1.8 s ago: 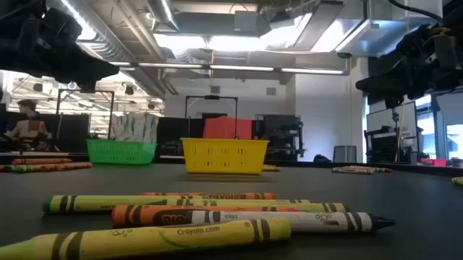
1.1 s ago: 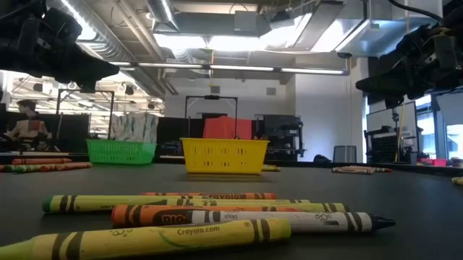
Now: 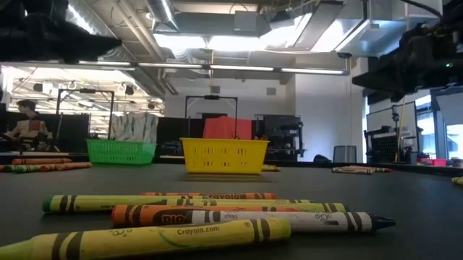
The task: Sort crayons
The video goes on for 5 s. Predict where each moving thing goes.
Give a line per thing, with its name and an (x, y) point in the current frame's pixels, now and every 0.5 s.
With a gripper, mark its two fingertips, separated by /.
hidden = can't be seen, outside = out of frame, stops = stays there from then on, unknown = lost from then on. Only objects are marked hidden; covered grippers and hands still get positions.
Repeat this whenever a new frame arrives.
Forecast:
white crayon: (352, 170) (352, 170) (352, 170) (352, 170) (352, 170) (352, 170) (308, 136) (253, 94) hidden hidden hidden
left gripper: (122, 40)/(120, 44) (131, 54)/(130, 57) (139, 58)/(138, 62) (144, 46)/(143, 50) (140, 18)/(138, 22) (148, 22)/(146, 25) (154, 31)/(152, 35) (159, 39)/(158, 45) (171, 49)/(169, 55) (182, 59)/(181, 64) (192, 66)/(190, 72)
right gripper: (352, 79)/(354, 83) (349, 105)/(352, 107) (345, 130)/(349, 132) (343, 156)/(349, 157) (348, 171)/(355, 168) (348, 173)/(352, 171) (305, 137)/(308, 137) (250, 92)/(253, 95) (242, 105)/(245, 108) (234, 117)/(238, 120) (241, 121)/(245, 124)

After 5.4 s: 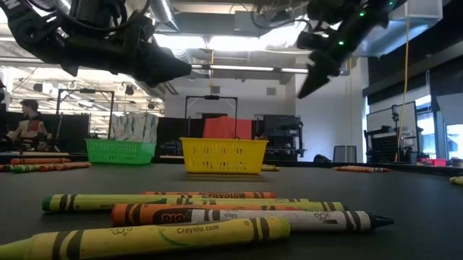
grey crayon: (357, 168) (357, 168) (357, 168) (357, 168) (357, 168) (356, 168) (345, 159) (311, 136) (263, 113) (236, 109) hidden
right gripper: (297, 97)/(300, 98) (318, 125)/(322, 124) (332, 146)/(338, 145) (338, 158)/(345, 157) (340, 164)/(348, 163) (342, 168)/(349, 167) (333, 158)/(337, 158) (298, 131)/(301, 131) (249, 102)/(252, 104) (224, 94)/(228, 97) (240, 98)/(244, 101)

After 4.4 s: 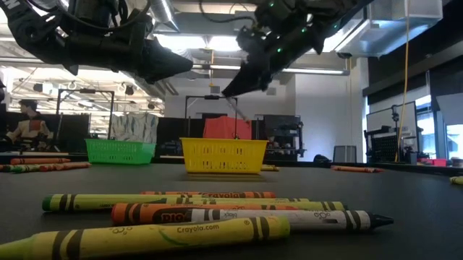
orange crayon: (354, 169) (354, 169) (354, 169) (354, 169) (354, 169) (354, 169) (352, 169) (338, 161) (297, 124) (260, 83) (251, 76)
left gripper: (193, 63)/(192, 69) (193, 63)/(192, 69) (193, 63)/(192, 69) (193, 61)/(192, 68) (193, 62)/(192, 69) (193, 62)/(192, 69) (193, 60)/(192, 67) (193, 59)/(192, 65) (197, 58)/(195, 64) (213, 59)/(213, 67) (228, 55)/(226, 64)
right gripper: (221, 93)/(225, 97) (237, 97)/(241, 100) (252, 101)/(256, 103) (309, 122)/(313, 123) (344, 148)/(349, 147) (349, 168)/(353, 165) (350, 172)/(353, 170) (338, 162)/(341, 161) (297, 124)/(300, 124) (257, 82)/(260, 85) (249, 75)/(251, 78)

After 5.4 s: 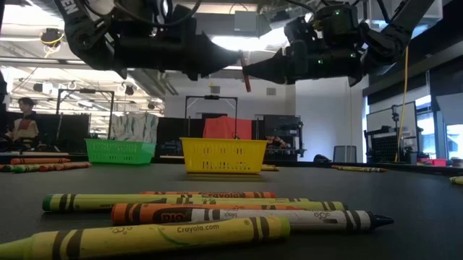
orange crayon: (245, 71) (236, 58) (236, 58) (234, 59) (185, 97) (144, 122) hidden hidden hidden hidden hidden
left gripper: (241, 53)/(237, 61) (240, 41)/(236, 50) (241, 39)/(237, 44) (239, 46)/(236, 50) (193, 89)/(188, 90) (153, 118)/(149, 117) (140, 130)/(135, 127) (152, 129)/(147, 126) (186, 101)/(181, 101) (211, 74)/(207, 77) (214, 69)/(211, 72)
right gripper: (242, 69)/(245, 72) (233, 56)/(236, 60) (234, 54)/(237, 58) (236, 53)/(239, 58) (256, 68)/(259, 71) (260, 71)/(263, 74) (260, 71)/(263, 74) (260, 72)/(263, 74) (262, 76)/(265, 79) (275, 90)/(279, 92) (306, 119)/(312, 118)

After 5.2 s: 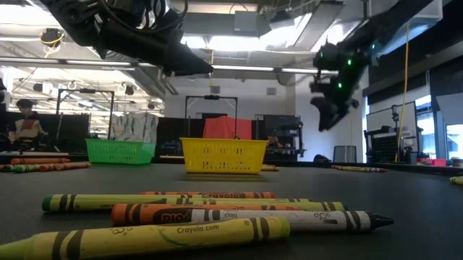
red crayon: (347, 168) (347, 168) (347, 168) (347, 168) (347, 166) (334, 150) (294, 123) (253, 101) (234, 75) (231, 65) (231, 65)
left gripper: (214, 69)/(211, 72) (214, 67)/(211, 71) (214, 67)/(211, 71) (214, 67)/(211, 71) (214, 67)/(211, 71) (214, 68)/(211, 72) (214, 71)/(210, 76) (219, 76)/(213, 81) (231, 72)/(224, 76) (235, 61)/(230, 64) (236, 60)/(232, 63)
right gripper: (320, 131)/(327, 129) (326, 152)/(335, 152) (331, 165)/(340, 163) (333, 168)/(339, 167) (333, 167)/(336, 165) (319, 149)/(322, 148) (281, 116)/(284, 117) (244, 87)/(247, 90) (226, 57)/(230, 60) (224, 46)/(227, 49) (225, 45)/(229, 52)

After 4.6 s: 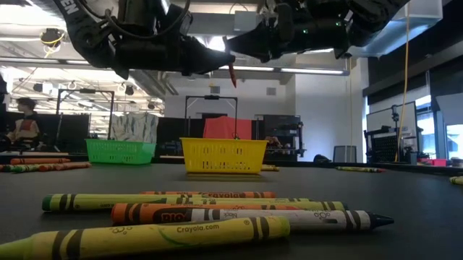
red crayon: (230, 63) (231, 65) (198, 93) (155, 116) hidden hidden hidden hidden hidden hidden hidden
left gripper: (235, 58)/(231, 61) (237, 60)/(232, 63) (205, 88)/(200, 88) (162, 115)/(158, 113) (143, 128)/(138, 125) (158, 120)/(152, 118) (195, 81)/(189, 82) (214, 60)/(210, 64) (222, 61)/(218, 65) stops
right gripper: (224, 43)/(227, 47) (226, 45)/(230, 53) (256, 62)/(262, 65) (257, 74)/(262, 79) (256, 77)/(260, 82) (257, 78)/(261, 83) (280, 93)/(283, 96) (313, 118)/(318, 118) (345, 144)/(352, 142) (351, 157)/(358, 156) (356, 168)/(362, 167)

